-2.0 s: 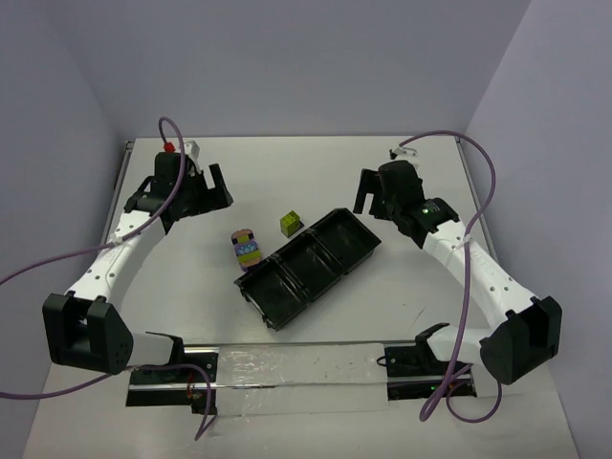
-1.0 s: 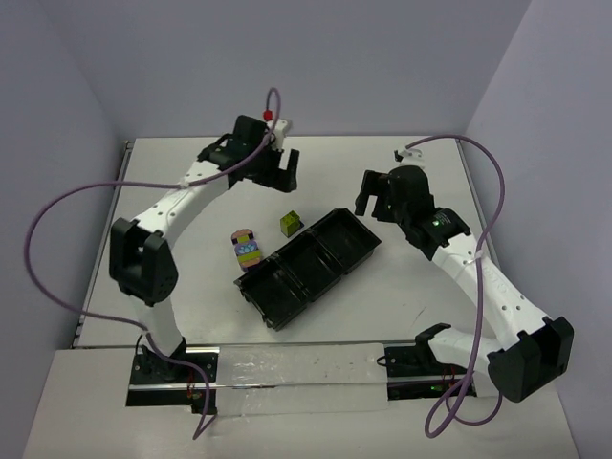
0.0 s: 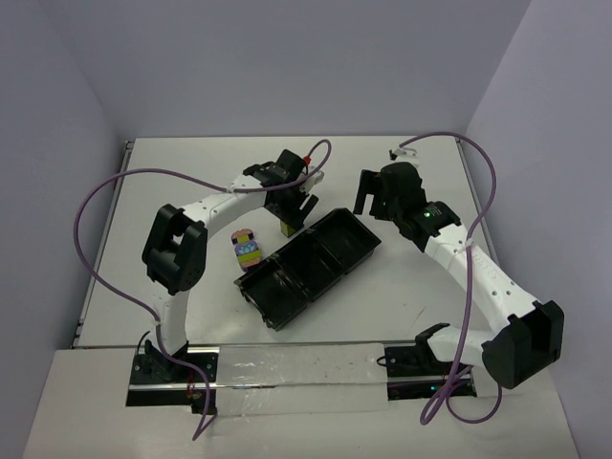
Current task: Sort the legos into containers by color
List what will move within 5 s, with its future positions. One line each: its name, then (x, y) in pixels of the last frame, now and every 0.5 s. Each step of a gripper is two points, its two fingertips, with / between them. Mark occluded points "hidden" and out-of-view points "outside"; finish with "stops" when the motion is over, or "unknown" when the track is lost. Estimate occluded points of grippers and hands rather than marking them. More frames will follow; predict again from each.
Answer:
dark purple flat lego: (294, 228) (294, 228) (290, 221) (292, 211) (303, 195) (304, 192) (304, 193) (305, 194) (323, 195) (348, 200) (364, 207)
lime square lego: (291, 228) (291, 228) (287, 221) (287, 212) (295, 197) (295, 194) (295, 195) (296, 196) (314, 196) (342, 198) (361, 202)
lime square lego: (290, 225) (290, 225) (286, 218) (284, 209) (286, 196) (285, 193) (285, 194) (285, 195) (285, 193) (276, 195) (262, 201)
lime rounded lego: hidden hidden hidden hidden (279, 187) (278, 186) (277, 186) (278, 187) (278, 186) (271, 188) (263, 191)
robot's left gripper: (281, 215)/(299, 228) (282, 218)/(297, 229) (285, 219)/(293, 225) (265, 187)/(274, 187) (276, 189)/(278, 189) (277, 186)/(277, 188) (277, 187)/(277, 188) (277, 189)/(277, 190) (276, 188)/(276, 190) (274, 171)/(279, 170) (255, 202)/(264, 201)
robot's right gripper: (358, 202)/(391, 206) (359, 204)/(392, 208) (361, 202)/(394, 207) (343, 203)/(374, 202) (322, 211)/(335, 203) (309, 197)/(316, 194) (301, 195)/(304, 193) (293, 197)/(294, 195) (321, 194)/(323, 194) (342, 195)/(350, 197) (359, 205)/(370, 207)

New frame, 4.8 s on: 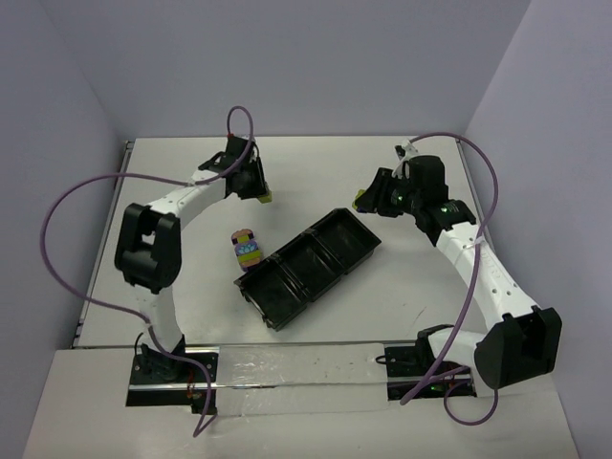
dark purple flat lego: (363, 205) (366, 211) (354, 207) (330, 205) (321, 208) stops
lime square lego: (360, 200) (362, 206) (348, 203) (322, 205) (313, 209) (310, 212) stops
lime square lego: (265, 198) (257, 206) stops
robot's left gripper: (259, 195)/(267, 193) (250, 204)/(260, 203) (238, 199)/(267, 196) (287, 190)/(298, 194) (301, 194)/(304, 200) (311, 203)/(311, 207) stops
robot's right gripper: (357, 202)/(367, 203) (360, 209)/(370, 210) (349, 207)/(358, 208) (324, 202)/(327, 200) (311, 214)/(312, 210) (310, 215)/(312, 212) (309, 218)/(311, 215) (310, 219)/(311, 216) (319, 212)/(324, 207) (320, 200)/(322, 196) (319, 199)/(321, 196)

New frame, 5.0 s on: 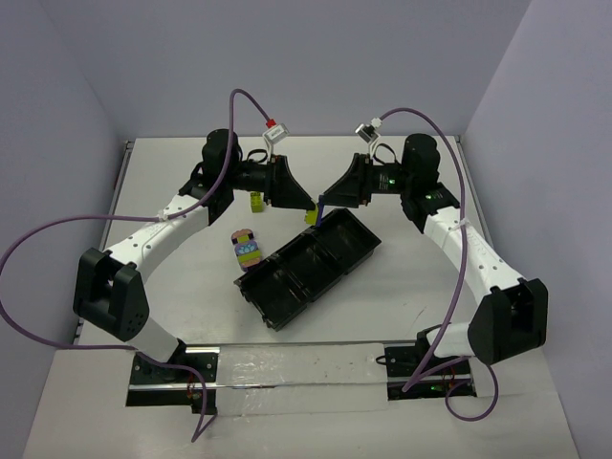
dark purple flat lego: (319, 211) (339, 202) (364, 209) (360, 229) (355, 239) (349, 237) stops
lime square lego: (312, 215) (306, 214) (302, 205) (315, 209) (320, 213) (313, 238) (309, 253) (308, 258) stops
robot's left gripper: (315, 203)/(315, 205) (313, 205)/(314, 206) (303, 195)/(306, 195) (316, 201)/(322, 200) (319, 207)/(325, 205) (308, 231)/(316, 230) (293, 247)/(318, 245) (265, 211)/(295, 208) (240, 201)/(268, 198) (247, 204)/(266, 203) (252, 204)/(260, 204)
robot's right gripper: (319, 199)/(321, 196) (325, 197)/(329, 195) (364, 199)/(374, 201) (351, 221)/(365, 223) (349, 220)/(367, 223) (357, 210)/(377, 214) stops

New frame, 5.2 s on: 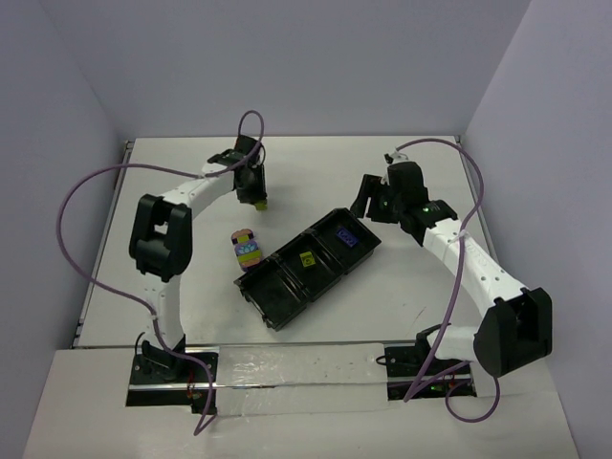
lime square lego: (260, 205) (293, 187) (301, 187) (308, 190) (310, 198) (317, 223) (317, 245) (311, 274) stops
lime rounded lego: (258, 198) (287, 179) (296, 179) (302, 183) (299, 186) (291, 196) (287, 225) (294, 242) (305, 267) (294, 262) (294, 262)
robot's left gripper: (256, 203)/(264, 202) (286, 182)/(288, 182) (297, 184)/(297, 185) (301, 188)/(301, 188) (299, 187)/(299, 188) (284, 186)/(287, 185) (285, 234)/(291, 233) (290, 247)/(297, 246) (292, 257)/(318, 260) (246, 226)/(278, 222) (225, 239)/(254, 229)
robot's right gripper: (351, 209)/(372, 212) (319, 202)/(330, 200) (310, 196)/(317, 194) (304, 190)/(309, 188) (304, 190)/(307, 189) (317, 218)/(324, 218) (312, 241)/(321, 239) (310, 251)/(329, 246) (351, 232)/(375, 233) (356, 234)/(380, 235) (352, 237)/(376, 238)

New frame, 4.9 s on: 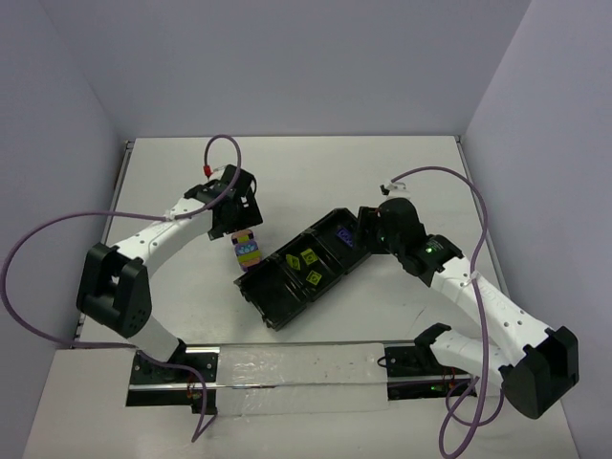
multicolored lego stack: (248, 252) (248, 252) (248, 252) (248, 245) (256, 217) (279, 204) (283, 204) (284, 205) (284, 205) (285, 210) (274, 208)
purple lego with pink top: (242, 234) hidden hidden hidden (259, 186) (282, 179) (288, 178) (289, 178) (290, 179) (299, 177) (314, 178)
small lime lego: (243, 239) hidden hidden hidden hidden (284, 186) (285, 186) (286, 186) (286, 186) (287, 191) (277, 189)
robot's left gripper: (223, 234)/(253, 224) (227, 256)/(256, 245) (238, 263)/(265, 254) (241, 262)/(262, 256) (244, 223)/(267, 221) (268, 210)/(287, 214) (271, 212)/(289, 216) (272, 211)/(290, 215) (272, 211)/(290, 215) (273, 212)/(291, 217) (267, 216)/(285, 220)
robot's right gripper: (353, 236)/(376, 238) (349, 238)/(373, 238) (346, 239)/(369, 239) (346, 238)/(369, 239) (339, 215)/(362, 216) (310, 176)/(330, 180) (291, 172)/(309, 180) (285, 168)/(300, 175) (284, 175)/(293, 179) (292, 175)/(300, 180) (314, 165)/(322, 170)

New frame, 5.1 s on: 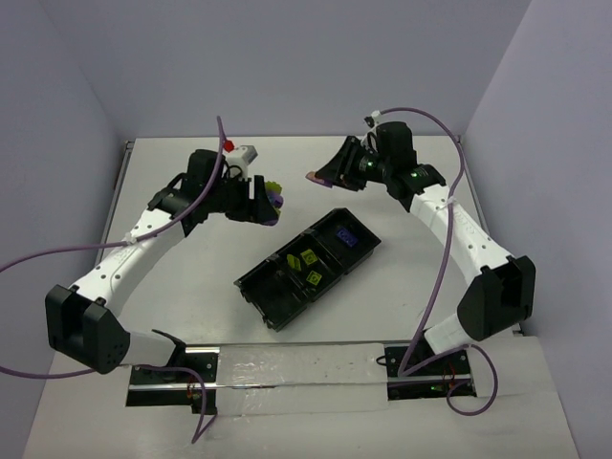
multicolored lego stack: (271, 207) (252, 200) (245, 198) (250, 198) (265, 204) (267, 205) stops
purple lego with pink top: (318, 179) (290, 251) (280, 291) (271, 304) stops
small lime lego: (273, 187) (253, 181) (245, 178) (251, 178) (268, 184) (270, 185) (270, 185) (271, 186) (271, 186) (295, 174) (298, 170)
robot's left gripper: (258, 212)/(277, 215) (235, 205)/(255, 203) (235, 205)/(255, 202) (240, 205)/(258, 202) (255, 208)/(270, 211) (257, 209)/(272, 213) stops
robot's right gripper: (317, 174)/(325, 179) (285, 254)/(294, 250) (272, 287)/(285, 277) (293, 244)/(310, 237) (283, 181)/(303, 183) (267, 174)/(287, 180) (266, 179)/(277, 183) (262, 183)/(276, 187) (262, 185)/(272, 188) (283, 175)/(291, 179) (295, 176)/(304, 181)

